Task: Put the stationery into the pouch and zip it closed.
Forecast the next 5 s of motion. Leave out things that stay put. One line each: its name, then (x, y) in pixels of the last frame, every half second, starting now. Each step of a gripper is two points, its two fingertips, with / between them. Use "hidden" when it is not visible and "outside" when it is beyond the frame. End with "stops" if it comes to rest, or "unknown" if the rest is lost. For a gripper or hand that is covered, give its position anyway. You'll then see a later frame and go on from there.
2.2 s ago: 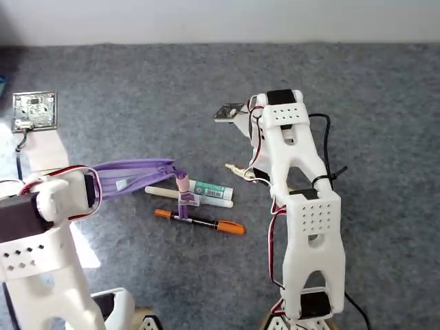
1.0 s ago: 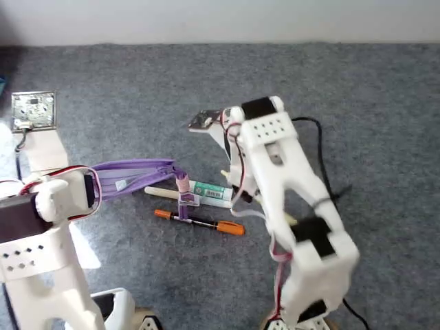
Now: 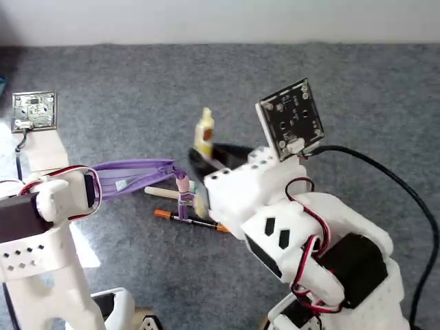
yellow pen: (203, 164) (162, 164) (120, 164) (110, 188) stops
green and white glue stick: (208, 190) hidden hidden hidden (208, 190) (208, 190) (208, 190) (208, 190) hidden (217, 186) (242, 189)
right gripper: (192, 150)/(211, 146) (148, 151)/(166, 144) (104, 152)/(120, 142) (150, 139)/(174, 123) (242, 162)/(268, 155) (221, 178)/(243, 166) (204, 189)/(221, 173) (199, 193)/(212, 178) (200, 194)/(209, 182) (207, 192)/(217, 181) (234, 194)/(245, 184)

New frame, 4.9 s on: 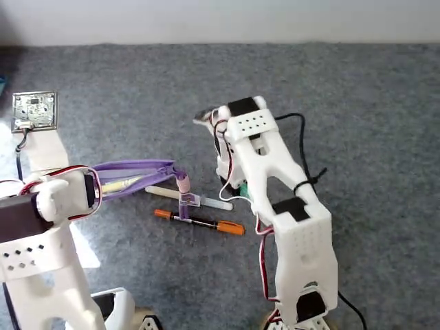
yellow pen: (110, 188) (110, 188) (110, 188) hidden (117, 188) (120, 186) (122, 183) stops
green and white glue stick: (240, 185) (252, 206) (161, 166) (114, 150) (117, 162) (121, 165) (119, 159) hidden (110, 182) stops
right gripper: (232, 190)/(242, 180) (243, 206)/(256, 199) (148, 172)/(169, 161) (100, 158)/(122, 146) (104, 169)/(125, 158) (108, 171)/(129, 158) (110, 170)/(135, 153) (146, 183)/(174, 164) (215, 195)/(240, 183) (221, 204)/(239, 191) (213, 208)/(228, 192)

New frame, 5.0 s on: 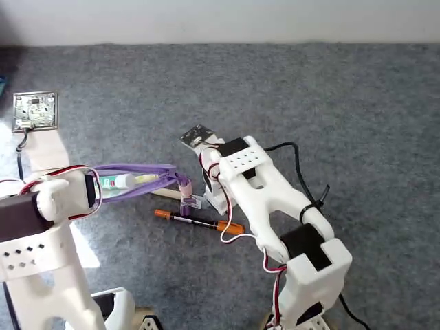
purple zipper pouch: (124, 184) (124, 184) (124, 184) (124, 184) (92, 188) stops
yellow pen: (125, 181) (125, 181) (125, 181) (125, 181) (93, 188) stops
green and white glue stick: (110, 182) (110, 182) (110, 182) (110, 182) (82, 192) stops
cream and white pen: (189, 198) (188, 197) (190, 194) (192, 192) (185, 191) (188, 190) (215, 193) (237, 195) (241, 195) stops
left gripper: (74, 192)/(79, 189) (74, 192)/(79, 189) (74, 192)/(79, 189) (74, 192)/(79, 189) (48, 199)/(53, 195) stops
right gripper: (213, 208)/(228, 192) (211, 205)/(219, 194) (223, 203)/(230, 193) (226, 202)/(234, 190) (209, 199)/(217, 189) (211, 199)/(217, 191) (232, 206)/(238, 199) (250, 210)/(257, 201) (227, 210)/(237, 199) (195, 206)/(211, 191) (208, 188)/(222, 175)

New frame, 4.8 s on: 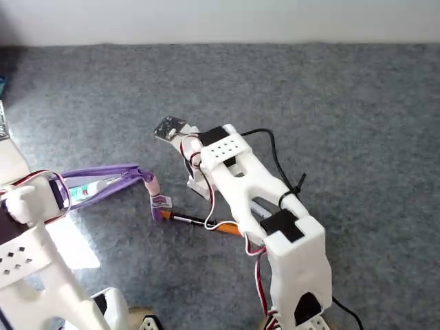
cream and white pen: (241, 197) (242, 195) (242, 206) (206, 212) (131, 168) (87, 142) (80, 161) (85, 192) stops
orange and black marker: (200, 222) (200, 222) (200, 222) hidden hidden hidden hidden hidden (200, 222) (202, 220) (211, 209)
right gripper: (204, 191)/(222, 175) (214, 184)/(221, 176) (219, 188)/(226, 181) (177, 185)/(191, 175) (101, 144)/(120, 131) (58, 124)/(77, 111) (73, 143)/(93, 123) (136, 180)/(162, 148) (209, 217)/(229, 201) (214, 229)/(226, 215) (222, 225)/(230, 216)

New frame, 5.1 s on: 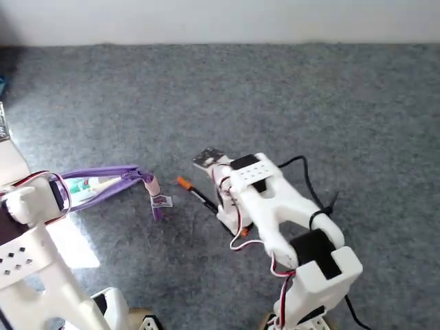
orange and black marker: (213, 207) (256, 216) (262, 222) (261, 222) (261, 222) (245, 218) (196, 195) (97, 128) (76, 142) (77, 170) (82, 184)
right gripper: (224, 224)/(231, 217) (269, 239)/(277, 232) (265, 222)/(280, 208) (253, 213)/(265, 202) (241, 210)/(248, 203) (220, 201)/(230, 193) (170, 182)/(185, 172) (74, 122)/(90, 107) (54, 140)/(67, 125) (56, 170)/(66, 155) (95, 182)/(111, 161)

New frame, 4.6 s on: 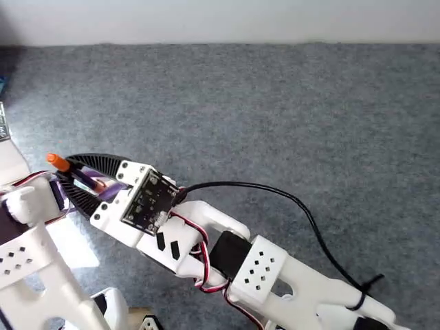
orange and black marker: (78, 174) (83, 187) (85, 195) stops
right gripper: (57, 174)/(67, 159) (105, 184)/(122, 161) (141, 193)/(161, 170) (151, 196)/(169, 181) (147, 196)/(164, 180) (141, 192)/(156, 179) (144, 195)/(156, 185) (156, 206)/(165, 198) (151, 203)/(160, 195) (149, 200)/(156, 193) (149, 200)/(156, 192)

